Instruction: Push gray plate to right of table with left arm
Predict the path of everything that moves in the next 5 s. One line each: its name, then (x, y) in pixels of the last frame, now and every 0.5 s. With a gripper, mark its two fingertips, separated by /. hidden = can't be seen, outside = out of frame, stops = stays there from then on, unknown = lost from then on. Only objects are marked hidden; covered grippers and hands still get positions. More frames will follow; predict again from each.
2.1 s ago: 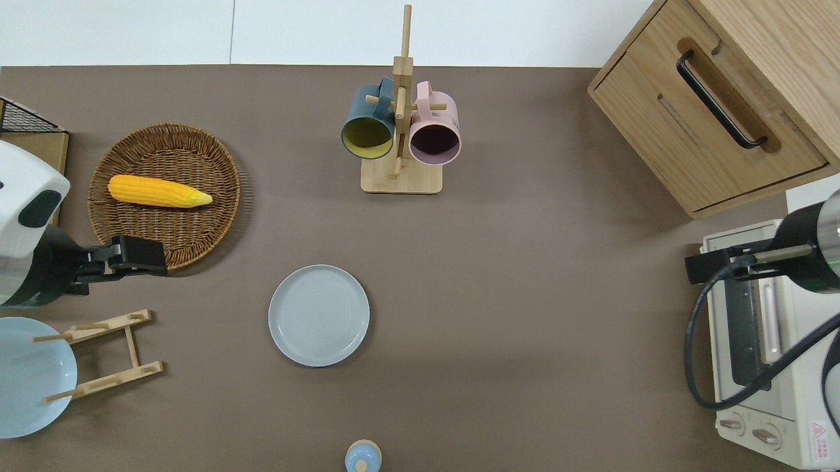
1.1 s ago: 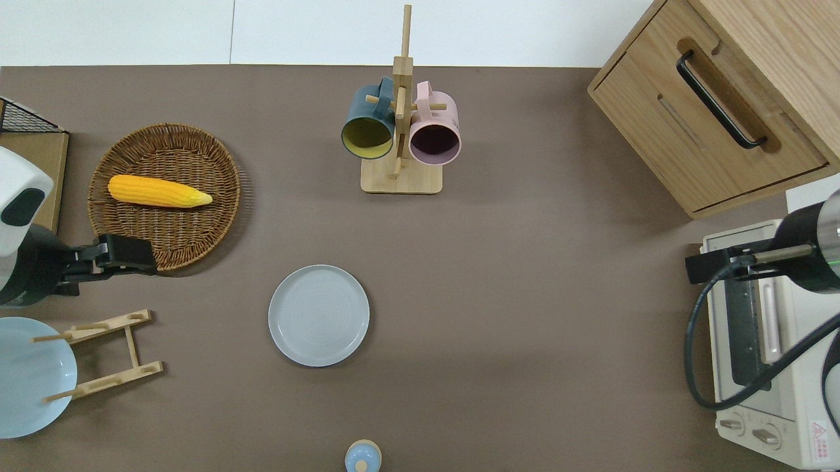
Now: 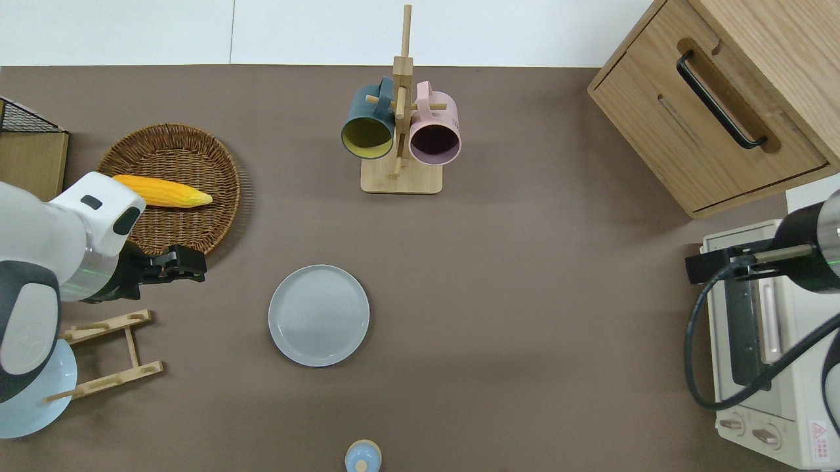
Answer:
gray plate: (319, 315) (319, 315) (319, 315) (319, 315) (319, 315) (319, 315) (320, 314) (334, 312) (365, 312) (402, 314) (436, 318)
robot's left gripper: (201, 276)/(141, 293) (225, 286)/(170, 301) (259, 303)/(210, 316) (282, 321)/(237, 333) (293, 327)/(251, 338) (282, 329)/(275, 332) (280, 330)/(276, 331) (291, 331)/(289, 332) (326, 334)/(324, 335) (366, 338)/(364, 339) (399, 343)/(397, 344)

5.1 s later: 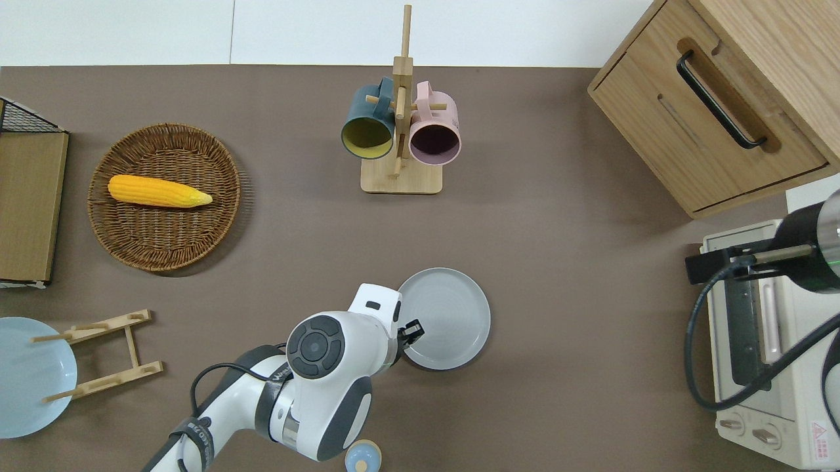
gray plate: (441, 319) (471, 316) (492, 318) (506, 320) stops
robot's left gripper: (404, 343)/(402, 345) (437, 344)/(435, 345) (463, 347)/(461, 348) (475, 352)/(473, 353) (483, 348)/(476, 354) (497, 334)/(466, 364) (483, 341)/(447, 371) (426, 325)/(385, 350) (342, 310)/(296, 332) (287, 288)/(234, 308) (222, 273)/(158, 285)

